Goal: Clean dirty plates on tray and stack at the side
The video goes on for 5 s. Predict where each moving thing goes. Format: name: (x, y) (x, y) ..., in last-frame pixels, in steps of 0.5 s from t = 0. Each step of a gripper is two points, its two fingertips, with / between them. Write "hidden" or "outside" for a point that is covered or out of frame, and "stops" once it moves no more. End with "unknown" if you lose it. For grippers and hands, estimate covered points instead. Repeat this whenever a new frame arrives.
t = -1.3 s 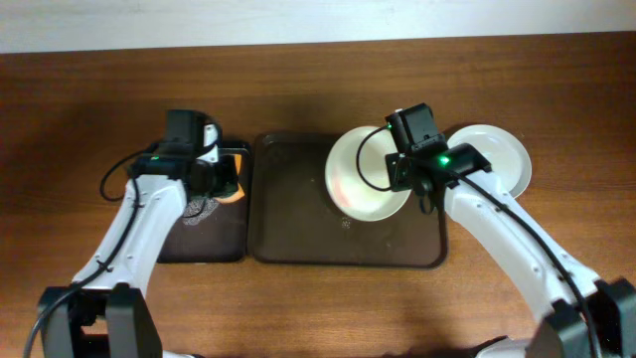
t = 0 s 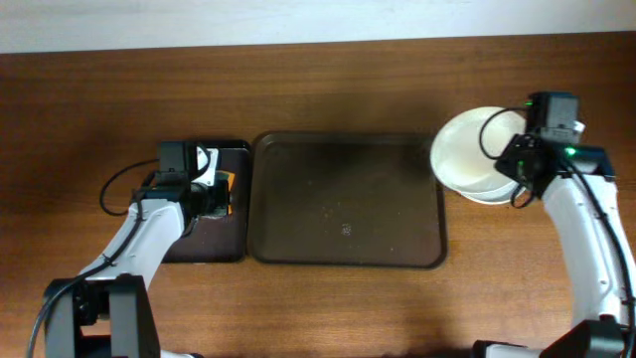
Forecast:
white plate: (478, 149) (488, 162) stops
robot's left gripper: (218, 197)/(218, 197) (208, 197)/(218, 197) (190, 190)/(214, 189) (167, 242)/(218, 233) (158, 247)/(212, 240) (158, 247)/(212, 240) (158, 248)/(213, 241) (158, 248)/(213, 241) (158, 248)/(213, 241) (155, 226)/(211, 225) (168, 226)/(222, 228)
robot's right gripper: (526, 167)/(526, 167) (520, 162)/(538, 176) (428, 184)/(466, 191) (429, 207)/(478, 205) (437, 217)/(488, 215) (444, 212)/(498, 203) (450, 212)/(507, 202) (441, 221)/(494, 212) stops

